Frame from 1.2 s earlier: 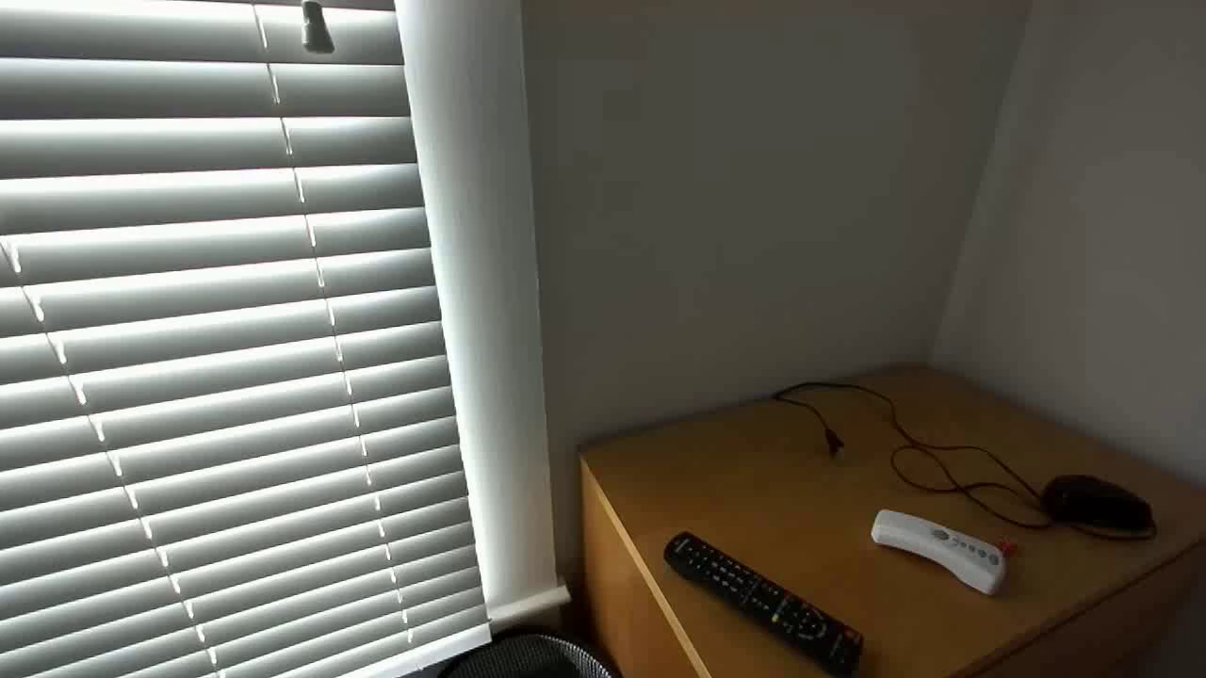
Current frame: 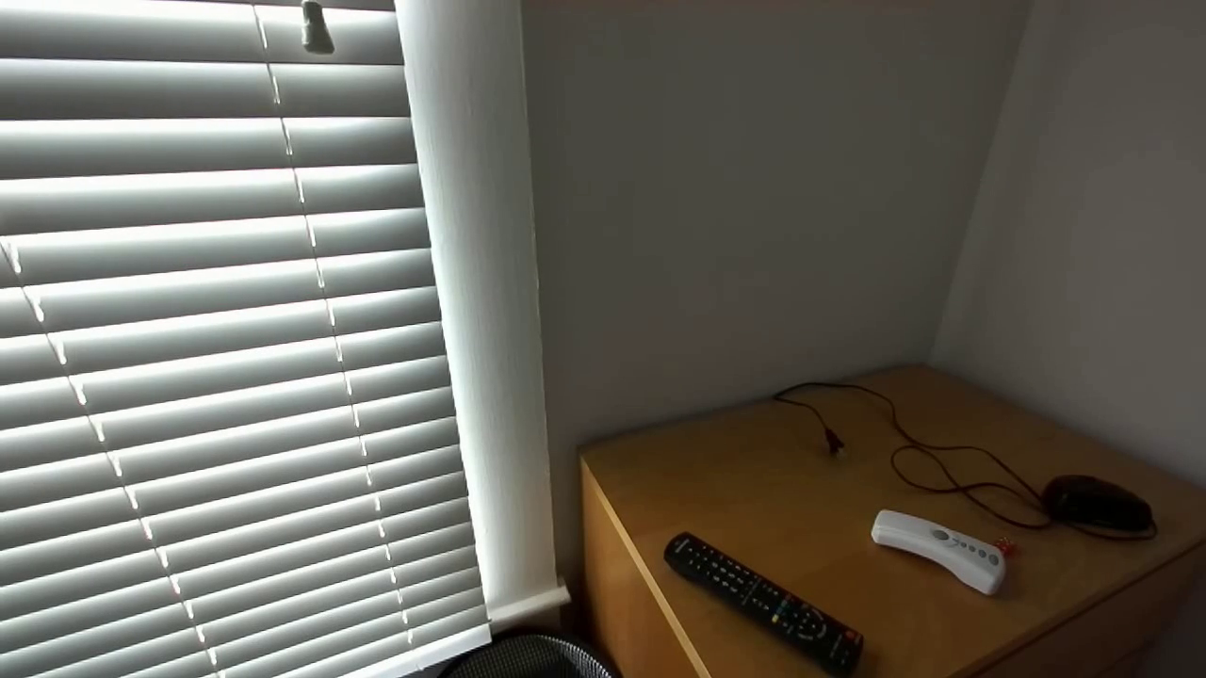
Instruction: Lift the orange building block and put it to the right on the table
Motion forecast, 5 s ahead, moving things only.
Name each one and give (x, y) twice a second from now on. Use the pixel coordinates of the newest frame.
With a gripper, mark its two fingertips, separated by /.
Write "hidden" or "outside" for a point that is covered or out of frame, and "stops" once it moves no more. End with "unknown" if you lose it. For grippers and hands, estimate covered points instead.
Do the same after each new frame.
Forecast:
gripper: outside outside outside outside/(1150, 458) (1141, 499)/(1076, 520) (1128, 505)/(1065, 526) (1103, 500)/(1045, 522) (1079, 517)/(1025, 537) (1044, 530)/(1010, 542) (1026, 537)/(991, 549) (1010, 540)/(1000, 544)

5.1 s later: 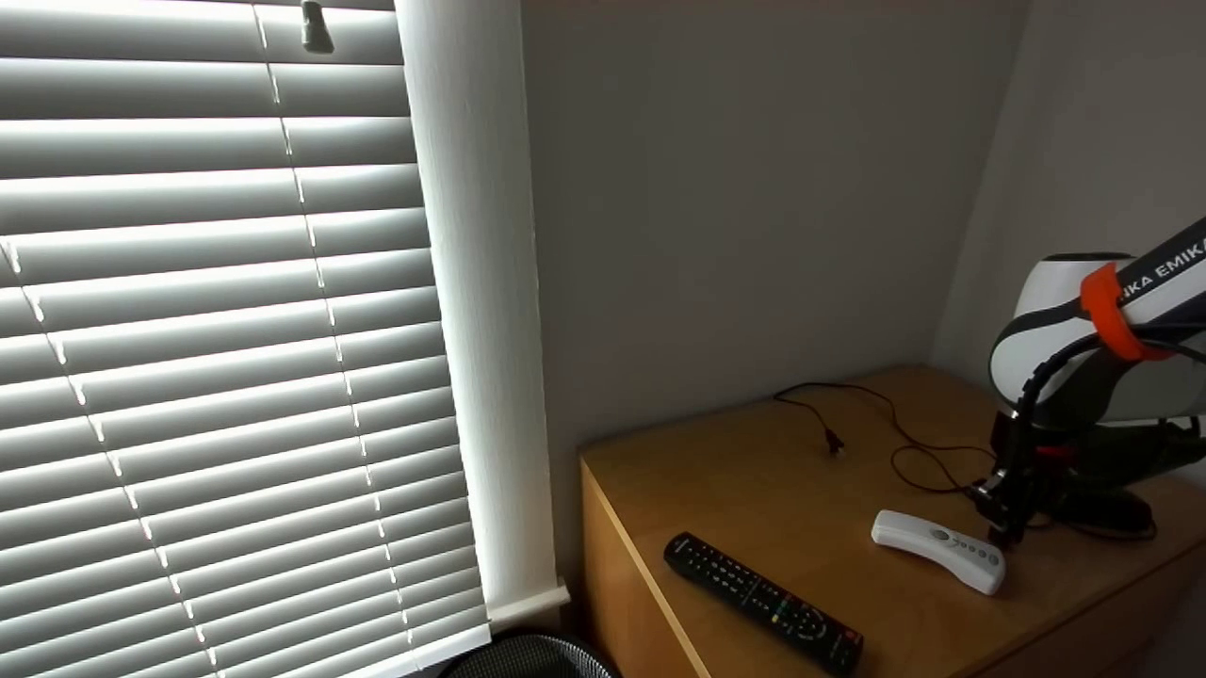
gripper: (1008, 537)/(999, 541) (957, 468)/(948, 470) (930, 416)/(921, 419) (980, 383)/(971, 386) (1010, 333)/(1000, 335) (1020, 322)/(1010, 324) (1018, 323)/(999, 326) (1039, 339)/(988, 347) (1050, 357)/(991, 363) (1113, 394)/(1044, 400) (1158, 358)/(1078, 359)

